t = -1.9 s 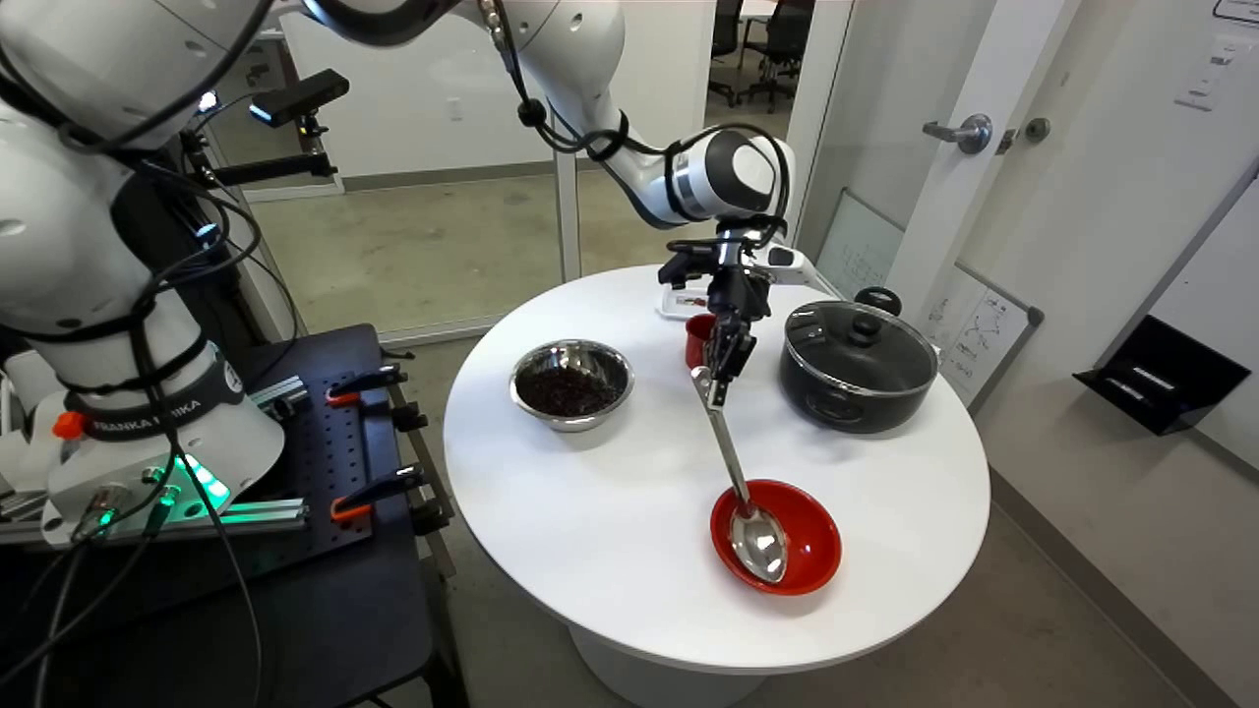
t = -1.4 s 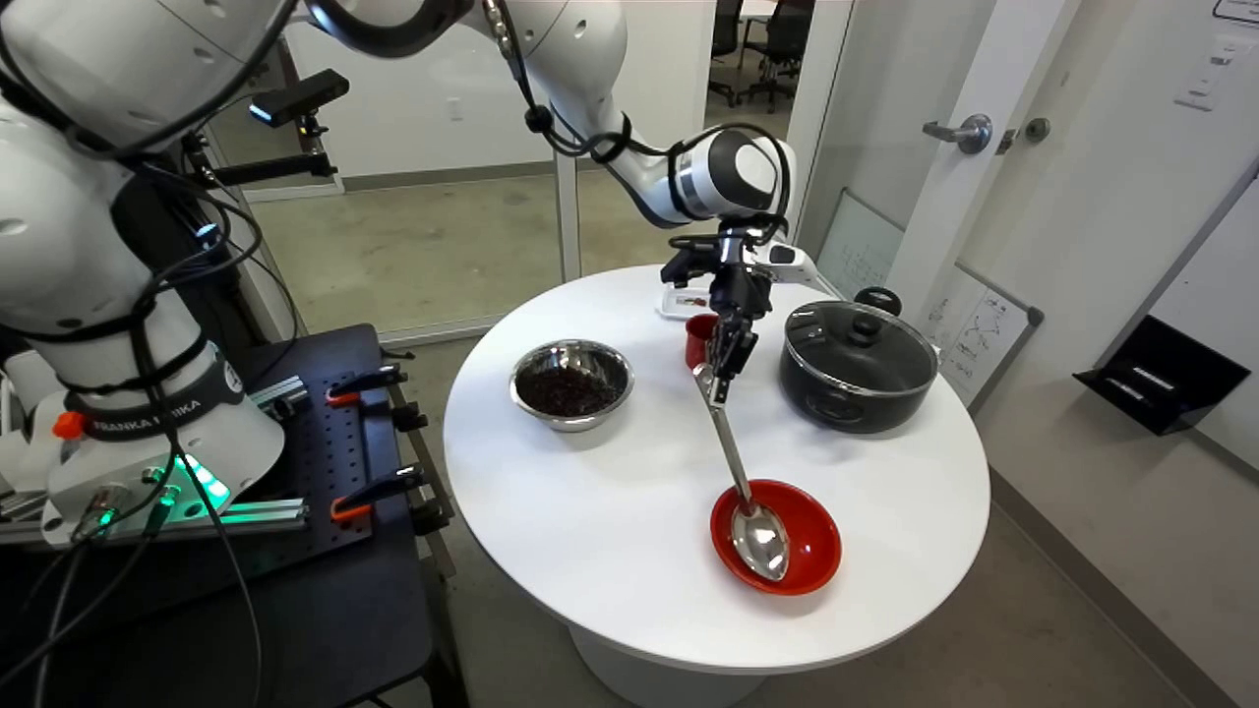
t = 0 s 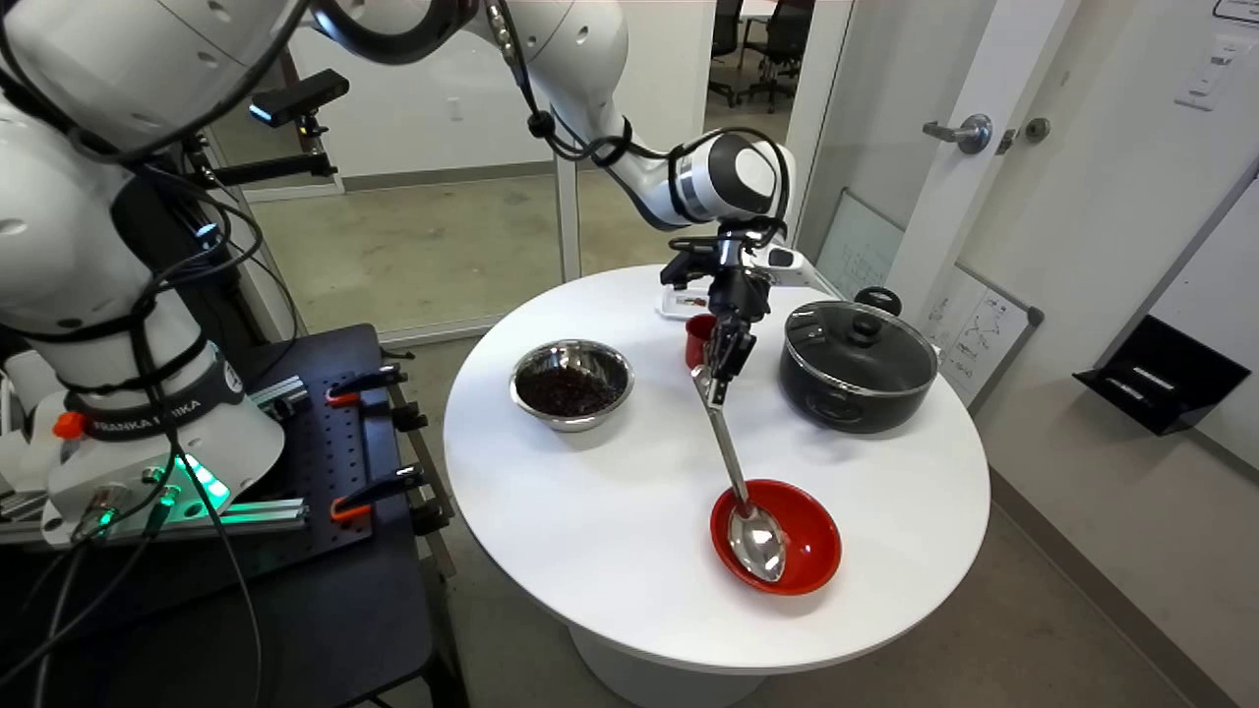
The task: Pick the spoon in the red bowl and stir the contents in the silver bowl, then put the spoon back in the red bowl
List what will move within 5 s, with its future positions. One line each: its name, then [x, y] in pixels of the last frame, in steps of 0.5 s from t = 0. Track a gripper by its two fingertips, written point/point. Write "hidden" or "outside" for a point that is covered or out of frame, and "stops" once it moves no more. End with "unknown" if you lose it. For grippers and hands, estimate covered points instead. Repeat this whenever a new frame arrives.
large metal spoon: [740, 484] [747, 491] [755, 498] [750, 504] [747, 505] [742, 509] [741, 514] [747, 516] stops
gripper: [717, 408]/[716, 408] [725, 417]/[724, 417] [734, 421]/[734, 421] [725, 427]/[725, 427] [726, 427]/[725, 427] [722, 429]/[721, 430] [722, 428]/[716, 430] [735, 417]/[709, 425] [754, 393]/[705, 394] [809, 359]/[743, 351] [863, 358]/[789, 352]

